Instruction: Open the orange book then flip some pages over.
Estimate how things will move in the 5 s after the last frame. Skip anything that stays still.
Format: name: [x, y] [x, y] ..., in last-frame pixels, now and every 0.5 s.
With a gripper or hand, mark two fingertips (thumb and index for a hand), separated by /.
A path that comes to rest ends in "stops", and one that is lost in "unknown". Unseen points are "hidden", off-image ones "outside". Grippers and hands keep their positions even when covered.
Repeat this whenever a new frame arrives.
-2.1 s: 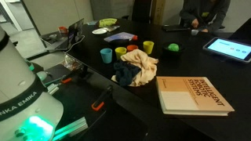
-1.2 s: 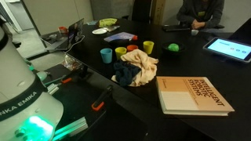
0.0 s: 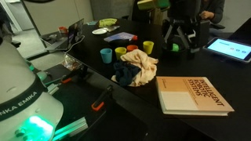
human hand on the right: [202, 13]/[200, 15] outside outside [212, 15]/[210, 17] outside outside outside outside outside outside outside
gripper: [191, 59]/[171, 51] [192, 82]/[175, 69] [191, 97]/[177, 81] [182, 102]/[172, 85] [187, 109]/[178, 90] [190, 108]/[181, 88] [187, 111]/[179, 91] [183, 111]/[175, 92] [183, 109]/[175, 90] [185, 101]/[176, 83] [189, 89]/[178, 71]

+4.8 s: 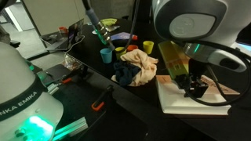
orange book: [193, 95] [192, 87] [189, 80] [189, 84] [189, 88] [189, 91] stops
gripper: [187, 96]/[178, 77] [184, 69]/[171, 56] [171, 54]/[158, 47] [168, 48]/[153, 43] [190, 62]/[172, 56] [193, 81]/[178, 69] [182, 96]/[173, 80] [176, 101]/[168, 83] [171, 112]/[164, 94] [171, 112]/[165, 93] [173, 108]/[168, 89]

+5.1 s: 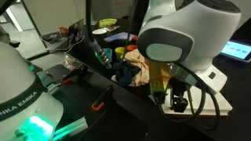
orange book: [189, 91] [189, 91] [190, 91] [191, 91] [192, 91] [192, 89] [191, 87] [191, 86] [189, 87] stops
human hand on the left: outside outside outside outside [204, 25]/[204, 28] [204, 23]/[204, 27] [205, 22]/[204, 25] [206, 21]/[205, 24] [210, 22]/[210, 26] [212, 22]/[213, 25] [212, 21]/[213, 24]
human hand on the right: outside outside outside outside [214, 28]/[216, 31] [218, 29]/[220, 32] [222, 30]/[224, 32] [223, 30]/[225, 32] [215, 22]/[214, 25] [214, 22]/[213, 25] [214, 23]/[212, 26]
gripper: [173, 108]/[169, 89] [176, 105]/[172, 86] [180, 97]/[175, 78] [183, 90]/[172, 74] [179, 83]/[168, 70] [181, 75]/[169, 65] [179, 66]/[166, 59] [173, 63]/[161, 57] [164, 62]/[153, 56] [160, 62]/[150, 57] [160, 61]/[149, 57]

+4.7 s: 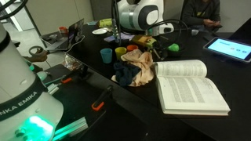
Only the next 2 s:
human hand on the left: [212, 22]/[214, 25] [211, 20]/[212, 23] [210, 19]/[211, 22] [210, 14]/[210, 17] outside
human hand on the right: [215, 23]/[213, 25] [214, 24]/[211, 27] [212, 25]/[209, 28] [216, 28]/[213, 30] outside
gripper: [161, 62]/[149, 57] [161, 58]/[149, 55] [168, 51]/[155, 49] [184, 43]/[168, 45] [193, 46]/[176, 47]

